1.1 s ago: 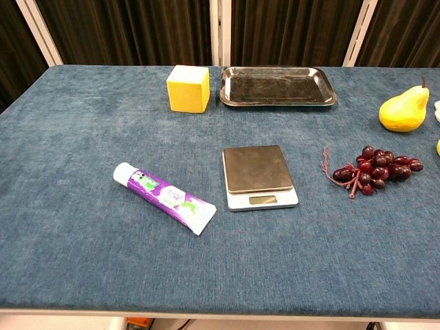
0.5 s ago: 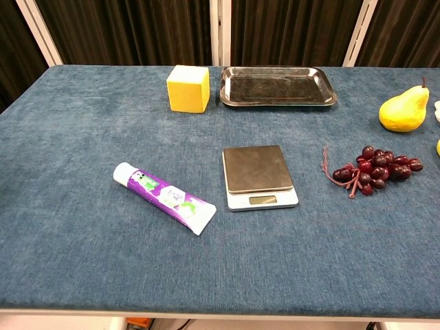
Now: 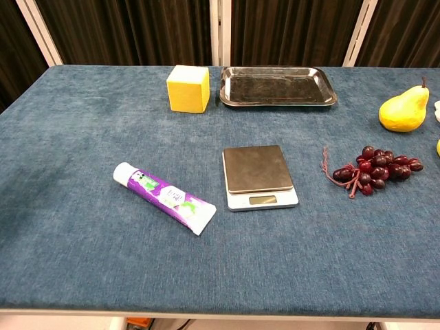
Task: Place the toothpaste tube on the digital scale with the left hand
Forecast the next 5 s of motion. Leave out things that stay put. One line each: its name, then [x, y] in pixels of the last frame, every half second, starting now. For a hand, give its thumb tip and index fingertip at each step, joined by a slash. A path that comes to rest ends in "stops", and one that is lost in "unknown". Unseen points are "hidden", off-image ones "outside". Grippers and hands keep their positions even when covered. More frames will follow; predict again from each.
left robot hand: outside [34, 188]/[94, 84] [132, 209]/[196, 158] [169, 221]/[228, 186] [181, 225]/[234, 193] [197, 223]/[249, 193] [205, 222]/[255, 193] [202, 224]/[252, 193] [199, 224]/[248, 193] stops

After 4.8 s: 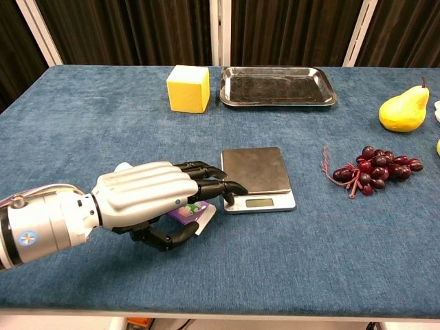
purple toothpaste tube: [165, 197] [165, 197] [165, 197] [165, 197] [165, 197] [161, 201] [169, 186] [219, 161] [246, 160] [262, 162] [263, 162]
left robot hand: [197, 223]/[247, 193] [195, 228]/[245, 197] [199, 232]/[248, 201] [186, 192]/[236, 142] [142, 221]/[194, 162] [153, 216]/[173, 190] [171, 198]/[183, 177] [221, 172]/[232, 149] [249, 169]/[259, 146] [255, 174]/[278, 135] [191, 159]/[219, 95]

